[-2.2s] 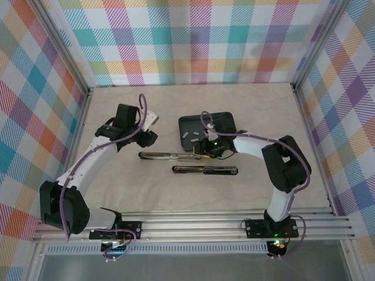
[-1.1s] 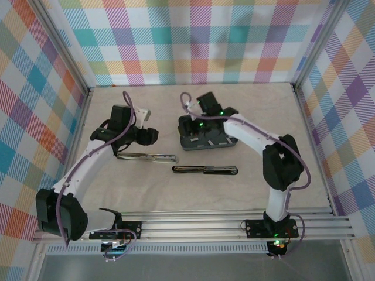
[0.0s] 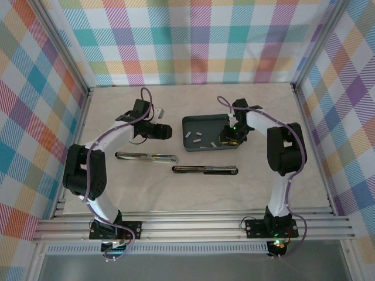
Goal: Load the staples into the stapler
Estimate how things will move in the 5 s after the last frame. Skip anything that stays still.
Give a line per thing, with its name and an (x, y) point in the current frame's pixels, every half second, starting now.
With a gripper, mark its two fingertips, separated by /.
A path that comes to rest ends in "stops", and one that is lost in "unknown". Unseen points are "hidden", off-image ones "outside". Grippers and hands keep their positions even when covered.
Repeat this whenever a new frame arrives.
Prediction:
dark plastic tray: (211, 133) (218, 136) (226, 139) stops
silver staple strip: (188, 135) (195, 137) (201, 140) stops
silver staple strip: (197, 140) (203, 144) (210, 147) stops
silver staple strip: (199, 133) (206, 137) (212, 140) hidden hidden hidden hidden (212, 140) (212, 140) (212, 140) hidden
robot's right gripper: (223, 142)/(230, 143) (238, 150)/(246, 151) (230, 136)/(237, 134) (212, 139)/(213, 133) (209, 145)/(208, 139) (211, 147)/(209, 142) (209, 149)/(208, 143) (202, 137)/(200, 130) (200, 141)/(198, 134) (202, 143)/(199, 137) (204, 143)/(201, 138)

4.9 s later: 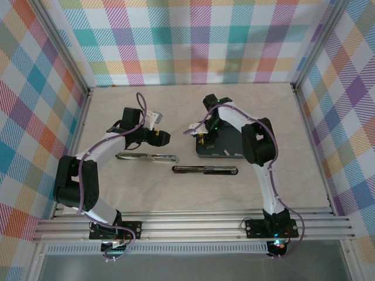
silver staple strip: (201, 140) (202, 142) (208, 142) (210, 142) (210, 142) hidden hidden hidden hidden hidden (210, 142)
robot's right gripper: (203, 144)/(201, 138) (205, 143)/(203, 139) (212, 143)/(211, 140) (221, 141)/(220, 137) (210, 143)/(209, 137) (210, 144)/(209, 137) (208, 144)/(207, 138) (208, 145)/(207, 140) (208, 144)/(208, 141) (206, 141)/(206, 139) (204, 139)/(204, 137)

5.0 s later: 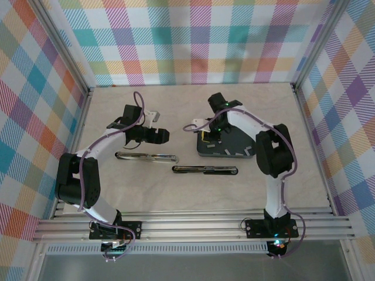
silver staple strip: (210, 142) (223, 150) (229, 165) (231, 169) stops
robot's left gripper: (156, 136)/(168, 137) (167, 137)/(178, 141) (174, 140)/(184, 145) (180, 146)/(188, 152) (183, 149)/(191, 156) stops
robot's right gripper: (204, 139)/(204, 137) (216, 146)/(216, 144) (223, 161)/(223, 159) (226, 166)/(226, 164) stops

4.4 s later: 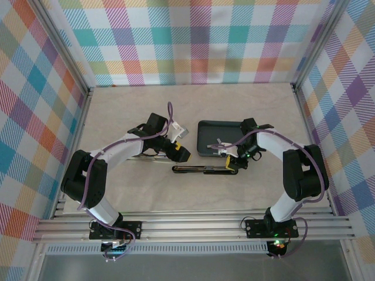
robot's left gripper: (183, 150)/(191, 157) (183, 150)/(191, 157) (183, 150)/(191, 157) (183, 150)/(191, 157) (183, 150)/(191, 157) (183, 150)/(191, 158) (183, 150)/(191, 158) (183, 151)/(191, 158) (183, 151)/(191, 159) (182, 150)/(190, 158) (172, 138)/(184, 143)
robot's right gripper: (227, 167)/(227, 165) (227, 166)/(227, 164) (227, 167)/(227, 165) (227, 167)/(227, 165) (227, 167)/(227, 166) (228, 168)/(228, 166) (228, 168)/(228, 166) (228, 169)/(228, 165) (229, 169)/(228, 165) (225, 158)/(226, 152) (221, 134)/(226, 129)

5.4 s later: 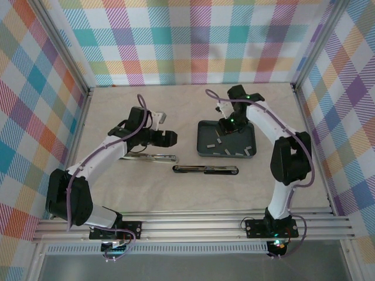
robot's left gripper: (162, 137)/(176, 139) (158, 147)/(172, 146) (162, 136)/(176, 134) (163, 134)/(176, 131) (155, 135)/(168, 131) (148, 139)/(161, 134) (147, 141)/(159, 135) (147, 144)/(159, 138) stops
robot's right gripper: (219, 134)/(226, 131) (217, 141)/(223, 137) (229, 140)/(234, 135) (224, 140)/(226, 134) (212, 144)/(211, 137) (209, 144)/(208, 138) (209, 147)/(208, 141) stops

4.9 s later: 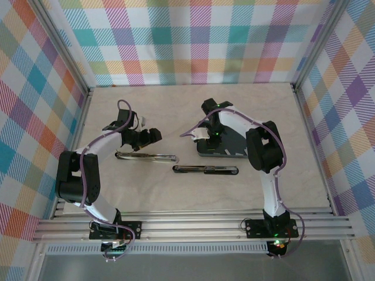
robot's left gripper: (147, 145)/(160, 139) (147, 145)/(160, 139) (147, 145)/(159, 139) (146, 145)/(159, 140) (146, 143)/(159, 137) (144, 147)/(158, 142) (149, 150)/(162, 144) (153, 155)/(167, 149) (145, 143)/(159, 137) (131, 142)/(144, 134) (129, 145)/(143, 138)
robot's right gripper: (209, 148)/(207, 143) (209, 149)/(208, 144) (208, 148)/(208, 146) (207, 145)/(206, 143) (202, 135)/(202, 133) (200, 135)/(200, 134) (201, 138)/(201, 136) (199, 137)/(200, 135) (185, 140)/(185, 138) (166, 155)/(166, 153) (161, 159)/(160, 157)

